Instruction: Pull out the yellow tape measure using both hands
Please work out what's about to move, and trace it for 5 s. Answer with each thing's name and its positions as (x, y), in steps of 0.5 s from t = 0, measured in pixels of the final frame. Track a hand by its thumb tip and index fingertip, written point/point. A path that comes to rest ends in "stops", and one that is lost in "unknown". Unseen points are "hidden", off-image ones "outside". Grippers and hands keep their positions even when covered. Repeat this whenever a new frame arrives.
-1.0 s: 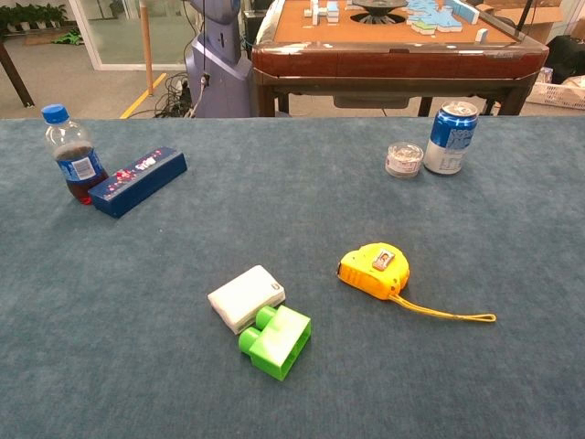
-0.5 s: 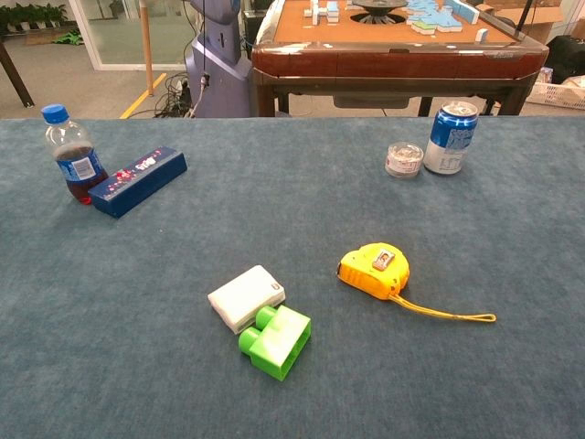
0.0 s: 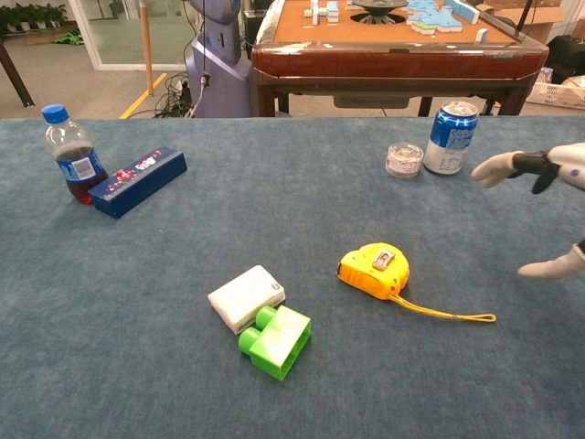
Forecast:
yellow tape measure: (374, 271) (374, 271) (374, 271) (379, 268) (386, 263) (388, 262) (387, 263) (342, 204) (285, 168) (245, 169) (227, 170)
left robot hand: outside outside outside outside outside outside outside (0, 215)/(22, 148) (115, 175)/(127, 102) (150, 168)/(154, 100) (176, 175)/(176, 108)
right robot hand: (520, 271)/(473, 176) (416, 286)/(377, 195) (376, 291)/(341, 205) (371, 291)/(340, 211) (385, 290)/(352, 218) (390, 286)/(361, 231) (388, 287)/(365, 242) (342, 228)/(324, 183) (283, 191)/(272, 145) (242, 192)/(237, 146) (222, 192)/(222, 147)

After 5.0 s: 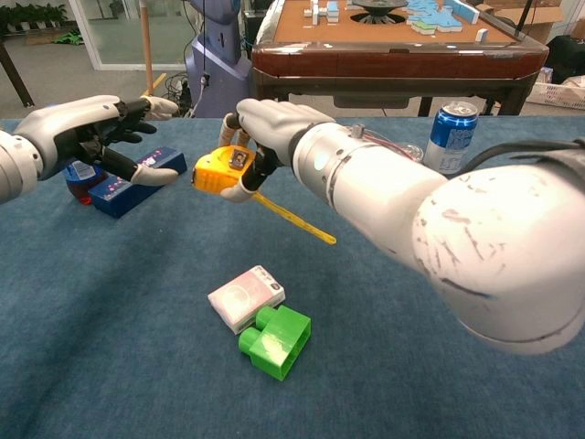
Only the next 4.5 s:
yellow tape measure: (227, 170) (222, 167) (217, 175) (218, 175) (218, 179) (221, 182) (226, 181) (246, 180) (288, 178) (376, 180)
left robot hand: (176, 175)/(176, 108) (190, 177)/(190, 112) (192, 177)/(190, 113) (188, 178)/(185, 117) (177, 175)/(170, 116) (157, 172)/(153, 128) (150, 170)/(151, 154) (139, 166)/(137, 162) (117, 162)/(114, 158) (95, 163)/(92, 159)
right robot hand: (222, 192)/(222, 147) (217, 189)/(219, 145) (211, 196)/(215, 152) (213, 196)/(217, 152) (214, 200)/(217, 156) (217, 202)/(219, 158) (222, 201)/(225, 157) (243, 200)/(243, 156) (285, 198)/(280, 154) (374, 201)/(361, 156)

